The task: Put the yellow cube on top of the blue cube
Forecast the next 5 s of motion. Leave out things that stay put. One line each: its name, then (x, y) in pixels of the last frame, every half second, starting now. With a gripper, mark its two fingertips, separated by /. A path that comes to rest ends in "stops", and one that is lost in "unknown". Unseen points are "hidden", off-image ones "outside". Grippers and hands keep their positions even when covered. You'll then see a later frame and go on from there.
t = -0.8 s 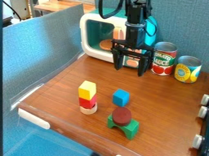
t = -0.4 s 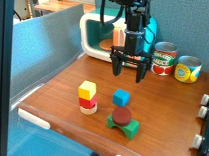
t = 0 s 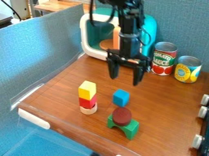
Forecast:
yellow cube: (87, 90) (87, 90) (87, 90) (87, 90) (89, 93) (87, 93) (91, 92) (104, 87) (118, 83) (121, 86) (123, 87)
black robot gripper: (113, 78)/(135, 85) (94, 71)/(116, 77) (81, 70)/(104, 77) (78, 73)/(101, 80) (84, 86)/(105, 91) (82, 88)/(99, 92) (87, 87)/(100, 91) (100, 83)/(114, 87) (114, 79)/(127, 83) (117, 82)/(130, 86) (116, 84)/(132, 87)

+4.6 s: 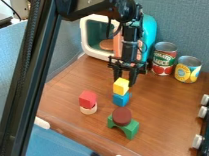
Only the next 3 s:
yellow cube: (121, 87) (123, 87) (125, 88) stops
black robot gripper: (117, 83)/(131, 86) (116, 84)/(133, 87) (115, 85)/(135, 88) (116, 73)/(138, 76) (116, 59)/(138, 63) (112, 55)/(135, 61) (110, 52)/(133, 60)

